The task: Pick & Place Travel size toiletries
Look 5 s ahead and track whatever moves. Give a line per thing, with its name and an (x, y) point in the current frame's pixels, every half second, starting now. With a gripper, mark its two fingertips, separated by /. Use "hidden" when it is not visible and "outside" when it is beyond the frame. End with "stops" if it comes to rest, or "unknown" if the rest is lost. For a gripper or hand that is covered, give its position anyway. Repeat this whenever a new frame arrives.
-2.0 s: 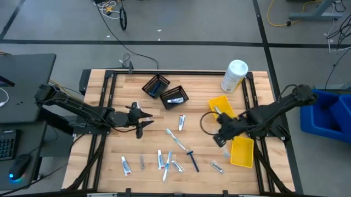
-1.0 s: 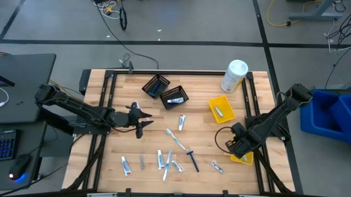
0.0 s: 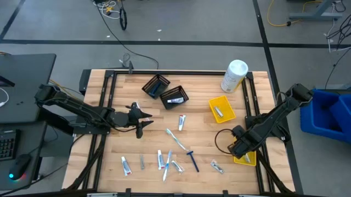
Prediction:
robot's left gripper: (152, 116)/(154, 121) (152, 116)/(154, 121) (152, 116)/(154, 121) (152, 116)/(153, 121) (152, 113)/(154, 119) (153, 117)/(154, 123) (154, 120)/(156, 126) (147, 118)/(150, 123) stops
robot's right gripper: (240, 146)/(243, 144) (234, 147)/(238, 144) (211, 147)/(212, 144) (205, 145)/(207, 138) (200, 144)/(201, 135) (193, 148)/(194, 140) (183, 140)/(185, 131) (182, 132)/(183, 124) (182, 127)/(183, 119) (185, 147)/(186, 139) (193, 163)/(196, 156)

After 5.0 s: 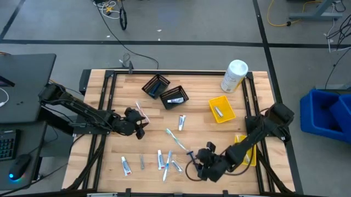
blue razor: (193, 161) (193, 161) (192, 158) (186, 146) (171, 129) (164, 119) (159, 118) (157, 117) stops
robot's left gripper: (146, 118)/(149, 123) (146, 117)/(148, 121) (146, 117)/(149, 122) (150, 118)/(153, 122) (158, 122)/(159, 128) (159, 120)/(159, 128) (160, 117)/(160, 126) (162, 117)/(162, 126) (166, 121)/(166, 125) (165, 119)/(165, 121) (165, 117)/(165, 118)
robot's right gripper: (193, 163)/(196, 156) (193, 162)/(195, 155) (192, 155)/(193, 153) (186, 140)/(186, 139) (168, 131)/(168, 129) (160, 121)/(160, 119) (154, 122)/(154, 120) (153, 119)/(153, 117) (153, 120)/(153, 118) (154, 116)/(154, 114) (154, 115)/(155, 110)

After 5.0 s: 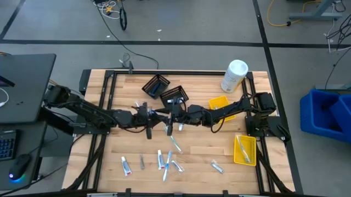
blue razor: (156, 115) (155, 103) hidden hidden hidden hidden hidden hidden (154, 87) stops
robot's left gripper: (165, 117)/(165, 118) (161, 111)/(162, 112) (156, 89)/(156, 90) (156, 87)/(157, 88) (153, 88)/(154, 89) (152, 87)/(155, 89) (153, 89)/(155, 92) (156, 113)/(156, 116) (155, 117)/(156, 120) stops
robot's right gripper: (154, 115)/(155, 110) (166, 114)/(169, 106) (176, 121)/(179, 113) (177, 119)/(180, 112) (177, 119)/(180, 112) (178, 119)/(180, 112) (181, 123)/(185, 114) (183, 132)/(186, 123) (180, 130)/(181, 120) (181, 132)/(179, 123) (181, 129)/(179, 122)

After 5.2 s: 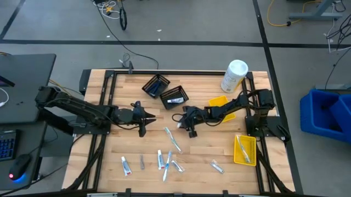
small toothpaste tube: (182, 121) (177, 115) (174, 95) stops
robot's right gripper: (180, 127)/(179, 122) (173, 118)/(173, 115) (170, 97)/(172, 94) (172, 101)/(174, 96) (169, 107)/(171, 99) (172, 139)/(173, 131) (173, 141)/(176, 133) (173, 140)/(176, 133) (173, 140)/(176, 132) (172, 140)/(175, 133) (171, 137)/(175, 129)

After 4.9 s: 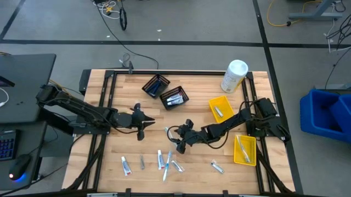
wrapped nail clipper: (217, 167) (217, 167) (217, 167) hidden (217, 167) (214, 164) (207, 146) (208, 117) (217, 108) hidden hidden
robot's right gripper: (171, 138)/(174, 131) (173, 128)/(177, 121) (180, 140)/(182, 132) (215, 173)/(218, 165) (221, 173)/(225, 165) (218, 165)/(219, 160) (211, 157)/(212, 155) (210, 122)/(211, 120) (222, 111)/(224, 110) (222, 112)/(225, 111) (220, 114)/(224, 112)

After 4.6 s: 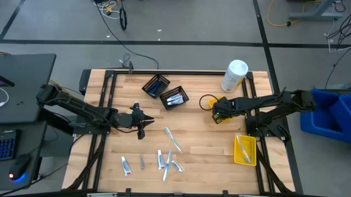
green and white toothbrush: (173, 140) (173, 140) (173, 140) (173, 140) (173, 140) (173, 140) (174, 139) (174, 136) (191, 137) (223, 140) (241, 142)
robot's right gripper: (222, 113)/(225, 112) (219, 114)/(224, 111) (212, 112)/(218, 107) (193, 120)/(196, 114) (180, 136)/(182, 128) (169, 139)/(173, 132) (170, 138)/(174, 132) (170, 134)/(171, 133) (186, 135)/(186, 134) (227, 136)/(228, 136) (239, 137)/(240, 137)

